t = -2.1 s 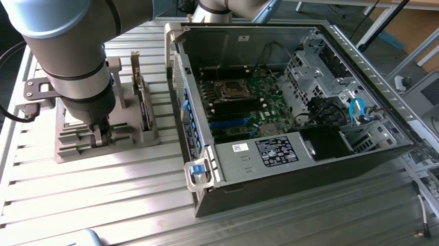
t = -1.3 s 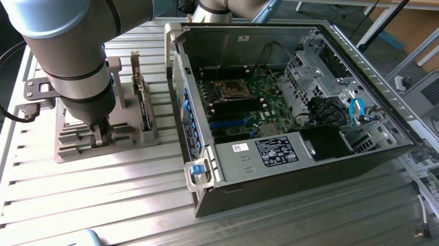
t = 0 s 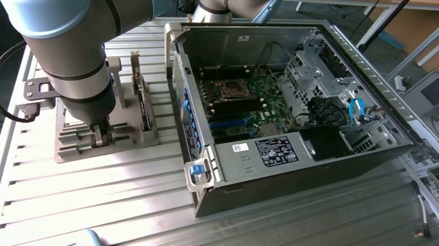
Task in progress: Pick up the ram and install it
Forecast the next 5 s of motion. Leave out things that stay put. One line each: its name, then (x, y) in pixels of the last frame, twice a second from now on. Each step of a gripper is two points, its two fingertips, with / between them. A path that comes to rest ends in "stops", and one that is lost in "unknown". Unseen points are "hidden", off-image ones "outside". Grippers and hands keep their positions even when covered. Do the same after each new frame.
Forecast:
green RAM stick: (95, 143) (95, 143) (94, 142) (93, 140) (91, 137) (90, 135) (89, 132) (87, 129) (84, 126) (82, 123) (80, 118)
gripper: (104, 139)/(105, 140) (105, 139)/(105, 140) (104, 138)/(104, 139) (103, 135)/(103, 135) (101, 132)/(101, 132) (100, 128)/(100, 129) (99, 126)/(99, 127) (98, 122)/(98, 123) (96, 119)/(96, 120) (95, 115)/(95, 116) (93, 110)/(93, 111)

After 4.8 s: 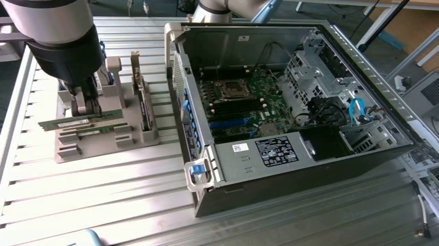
green RAM stick: (81, 120) (78, 115) (75, 110) (72, 104) (69, 98) (66, 94) (63, 89) (60, 84) (58, 81) stops
gripper: (94, 112)/(94, 113) (91, 106)/(91, 107) (89, 101)/(89, 102) (87, 95)/(87, 96) (85, 89)/(85, 90) (82, 83)/(82, 84) (80, 78)/(80, 79) (78, 73)/(78, 73) (76, 68)/(76, 69) stops

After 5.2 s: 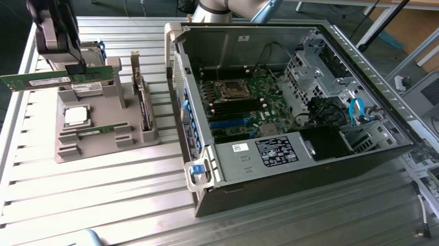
green RAM stick: (58, 79) (66, 78) (75, 77) (84, 77) (93, 76) (103, 76) (112, 75) (122, 75) (133, 74) (144, 74) (154, 74)
gripper: (78, 66)/(78, 67) (85, 66)/(85, 67) (93, 66)/(93, 67) (101, 66)/(101, 66) (110, 65)/(110, 66) (119, 65)/(120, 66) (129, 65)/(129, 65) (138, 64)/(138, 65) (148, 64)/(148, 65) (158, 64)/(159, 65) (169, 64)/(170, 64)

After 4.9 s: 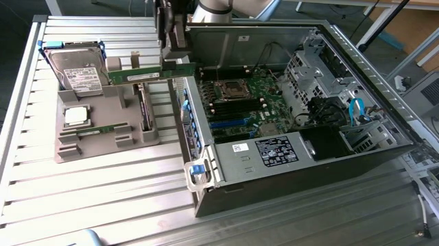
green RAM stick: (152, 74) (162, 73) (171, 73) (180, 73) (190, 73) (200, 72) (209, 72) (217, 72) (225, 72) (233, 72) (240, 72)
gripper: (167, 64)/(167, 65) (177, 63)/(177, 64) (187, 63)/(187, 64) (197, 63)/(197, 64) (205, 63)/(205, 64) (213, 63)/(213, 64) (224, 63)/(224, 64) (232, 63)/(232, 63) (240, 63)/(241, 63) (248, 62)/(248, 63) (254, 62)/(254, 63)

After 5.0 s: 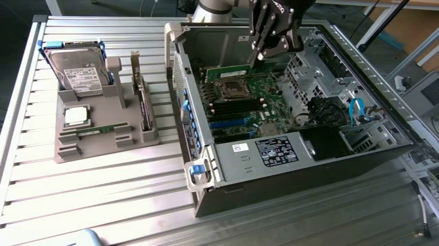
green RAM stick: (240, 72) (247, 72) (254, 71) (261, 71) (265, 70) (264, 69) (263, 67) stops
gripper: (254, 62)/(254, 63) (262, 62)/(263, 63) (270, 63)/(270, 63) (279, 62)/(279, 63) (279, 62)/(279, 63) (279, 62)/(279, 63) (277, 59)/(277, 59) stops

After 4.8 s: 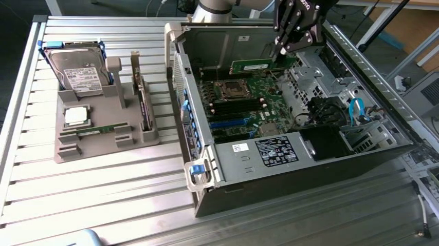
green RAM stick: (261, 65) (260, 68) (260, 71) (259, 74) (259, 74) (258, 73) (256, 71) (255, 67) (253, 63) (251, 60) (251, 60)
gripper: (275, 57)/(276, 58) (274, 60)/(274, 61) (272, 63)/(273, 64) (271, 66)/(272, 67) (271, 67)/(271, 67) (271, 66)/(271, 67) (269, 64)/(269, 64) (267, 59)/(267, 60) (264, 55)/(264, 55) (262, 51)/(262, 52) (261, 49)/(261, 50)

